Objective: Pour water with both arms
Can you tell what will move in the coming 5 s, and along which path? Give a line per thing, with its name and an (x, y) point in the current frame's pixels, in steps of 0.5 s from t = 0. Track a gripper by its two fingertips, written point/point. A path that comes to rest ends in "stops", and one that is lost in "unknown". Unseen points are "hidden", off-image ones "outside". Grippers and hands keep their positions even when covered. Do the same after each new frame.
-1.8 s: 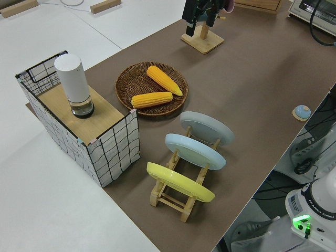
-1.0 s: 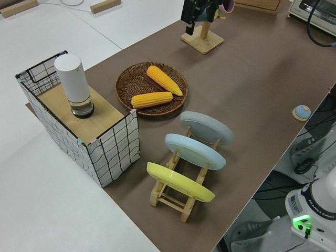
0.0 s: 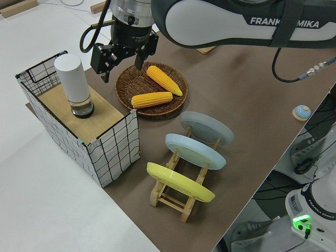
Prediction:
white and clear water bottle: (75, 86) (75, 86) (75, 86) (74, 86) (74, 86) (74, 85) (74, 80) (74, 67) (101, 53) (136, 39) (171, 24)
pink mug: hidden hidden hidden (225, 3) (225, 2) (225, 2) (225, 2) hidden hidden hidden (268, 36)
robot's left gripper: (137, 68)/(107, 79) (106, 81)/(71, 95) (96, 81)/(67, 98) (91, 76)/(62, 93) (89, 79)/(61, 96) (81, 84)/(64, 96) (80, 78)/(62, 91) (81, 66)/(63, 79) (107, 41)/(90, 54) (140, 22)/(126, 34) (176, 22)/(165, 32)
robot's right gripper: outside (247, 3)/(241, 9) outside/(230, 4) outside outside outside outside outside outside (279, 0)/(278, 1) (278, 23)/(278, 24)

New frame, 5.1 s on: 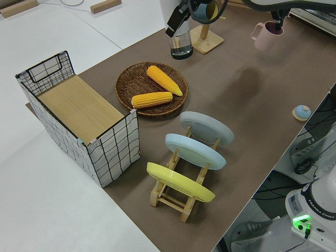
white and clear water bottle: (175, 23) (196, 31) (207, 38) (214, 43) (217, 42) (220, 42) (234, 46) (250, 50) (257, 60) (261, 72) (259, 74)
pink mug: (268, 36) (253, 61) (243, 73) (236, 78) stops
robot's left gripper: (179, 23)/(169, 34) (197, 33)/(188, 43) (215, 43)/(206, 52) (217, 45)/(208, 54) (217, 45)/(208, 54) (226, 44)/(217, 53) (237, 44)/(227, 52) (254, 51)/(244, 59) (269, 64)/(259, 72) (266, 75)/(256, 82) (264, 75)/(254, 83)
robot's right gripper: (278, 28)/(277, 28) (265, 53)/(265, 54) (253, 69)/(252, 69) (247, 72)/(245, 72) (257, 58)/(244, 59) (279, 20)/(263, 20) outside outside outside outside outside

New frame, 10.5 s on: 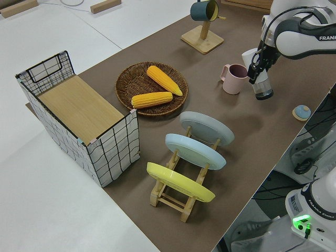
white and clear water bottle: (257, 75) (232, 62) (205, 51) (163, 55) (120, 59) (84, 64) (78, 74) (74, 83) (74, 86) stops
robot's left gripper: (261, 75)/(251, 83) (234, 65)/(224, 73) (197, 43)/(185, 51) (156, 36)/(142, 45) (114, 47)/(98, 58) (91, 65)/(73, 78) (86, 76)/(68, 88) (83, 83)/(64, 94) (82, 86)/(63, 98) (85, 87)/(57, 106) (96, 85)/(68, 104)

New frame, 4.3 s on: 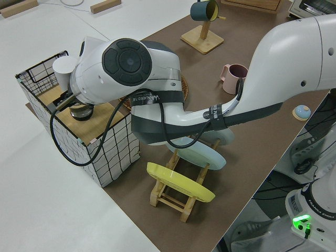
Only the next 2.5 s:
robot's left gripper: (85, 87)/(56, 105) (90, 88)/(62, 107) (112, 82)/(83, 100) (150, 59)/(126, 76) (186, 37)/(166, 50) (218, 24)/(198, 34)

